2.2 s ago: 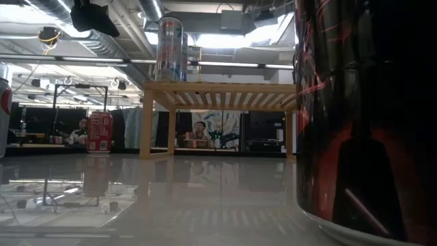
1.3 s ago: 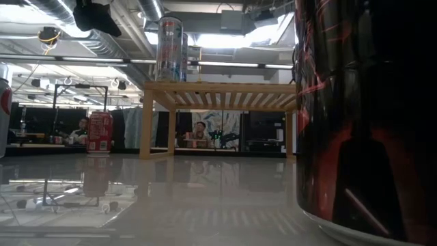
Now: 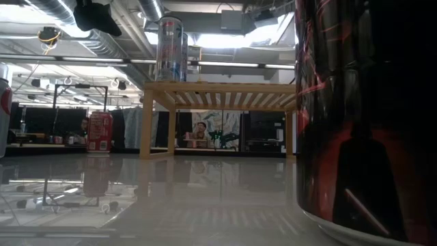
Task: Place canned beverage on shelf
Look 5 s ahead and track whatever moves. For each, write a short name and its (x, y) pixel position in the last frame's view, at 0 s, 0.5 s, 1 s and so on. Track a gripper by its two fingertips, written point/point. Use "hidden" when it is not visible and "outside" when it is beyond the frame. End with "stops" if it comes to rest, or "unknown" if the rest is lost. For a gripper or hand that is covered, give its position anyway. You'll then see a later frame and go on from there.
robot's left gripper: (120, 35)/(117, 1) (120, 35)/(117, 1) (121, 36)/(118, 2) (121, 36)/(119, 3) (121, 36)/(119, 3) (121, 36)/(119, 3) (122, 36)/(120, 4) (123, 36)/(121, 4) (123, 36)/(121, 5) (123, 36)/(121, 5) (133, 28)/outside
robot's right gripper: (334, 120)/(349, 118) (328, 120)/(341, 120) (340, 128)/(345, 128) (341, 134)/(345, 134) (341, 134)/(346, 134) (330, 129)/(345, 127) (331, 135)/(341, 133) (331, 134)/(338, 133) (346, 143)/(353, 142) (366, 108)/(372, 108) (369, 136)/(378, 135)

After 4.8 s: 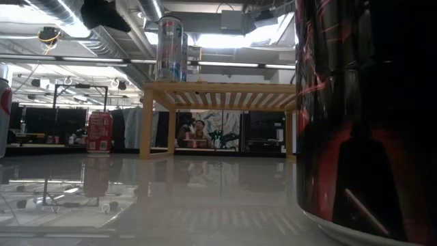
silver Diet Coke can: hidden hidden hidden hidden hidden hidden hidden hidden (295, 19) (279, 54) (259, 97)
robot's left gripper: (131, 30)/outside (133, 28)/outside (133, 28)/outside (138, 23)/outside (137, 20)/outside (142, 14)/outside (142, 14)/outside (146, 8)/outside (182, 2)/outside outside (167, 5)/outside
robot's right gripper: (363, 119)/(371, 118) (380, 139)/(389, 138) (400, 118)/(404, 119) (414, 96)/(407, 99) outside/(397, 119) outside/(396, 139) (432, 149)/(400, 147) (348, 68)/(334, 79) (294, 3)/(293, 23) (284, 22)/(283, 42) (242, 83)/(250, 96)

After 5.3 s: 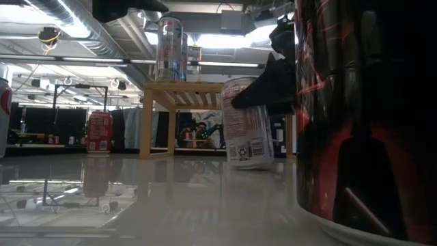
silver Diet Coke can: (247, 123) (246, 123) (245, 122) (242, 122) (237, 122) (236, 122) (232, 121) (226, 121) (223, 120) (223, 120) (218, 120)
robot's left gripper: (168, 10)/outside (171, 15)/outside (193, 79)/(220, 39) (194, 133)/(228, 108) (156, 148)/(192, 133) (179, 123)/(213, 93) (178, 140)/(211, 123) (174, 92)/(198, 61) (180, 35)/outside (152, 33)/outside (147, 24)/outside
robot's right gripper: (234, 100)/(243, 111) (231, 86)/(241, 104) (287, 93)/(288, 102) (260, 106)/(272, 110) (263, 81)/(268, 95) (261, 98)/(274, 96) (249, 110)/(262, 111) (266, 95)/(268, 106) (247, 17)/(248, 54) (223, 90)/(232, 105) (199, 104)/(214, 117)

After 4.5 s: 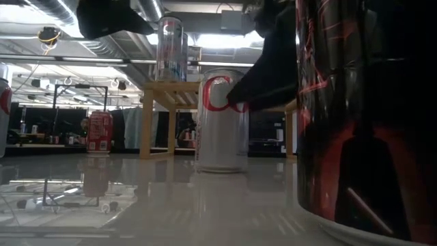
silver Diet Coke can: (223, 120) (218, 120) (211, 67) (205, 30) (204, 58) (203, 60) stops
robot's left gripper: (152, 33)/outside (147, 24)/outside outside outside outside outside outside outside outside (51, 4)/outside outside
robot's right gripper: (223, 90)/(232, 105) (199, 104)/(214, 117) (179, 3)/(193, 23) (199, 21)/(214, 31) (195, 51)/(211, 60) (194, 56)/(210, 63) (190, 58)/(210, 66) (193, 33)/(211, 42) outside outside outside

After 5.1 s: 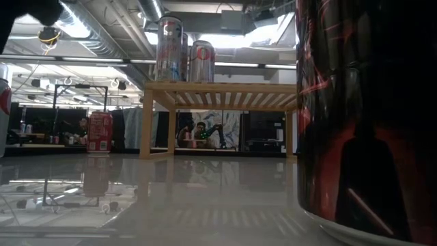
silver Diet Coke can: (0, 118) (0, 118) (0, 113) (2, 103) (3, 93) (89, 48) (160, 107) stops
robot's left gripper: outside outside/(5, 64) outside outside (2, 85)/outside (107, 53)/(69, 23) (178, 94)/(133, 81) (183, 93)/(124, 77) (176, 5)/outside outside (90, 69)/(55, 11)
robot's right gripper: outside outside outside outside outside outside outside outside outside outside/(278, 28) (216, 58)/(211, 86)

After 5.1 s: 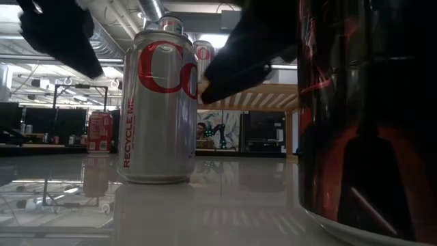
silver Diet Coke can: (158, 107) (160, 108) (158, 107) (157, 107) (151, 106) (171, 78) (197, 43) (200, 44) (197, 53) stops
robot's left gripper: (101, 79)/(77, 25) (126, 113)/(126, 96) (114, 122)/(112, 106) (120, 117)/(121, 97) (116, 119)/(114, 100) (75, 24)/outside outside outside stops
robot's right gripper: (200, 65)/(201, 91) (170, 71)/(177, 98) (175, 70)/(182, 102) (157, 81)/(167, 104) (135, 87)/(148, 105) outside/(156, 16) (188, 19)/(205, 29) (187, 42)/(205, 51) (187, 48)/(205, 56) (183, 43)/(209, 54) (185, 31)/(207, 41)

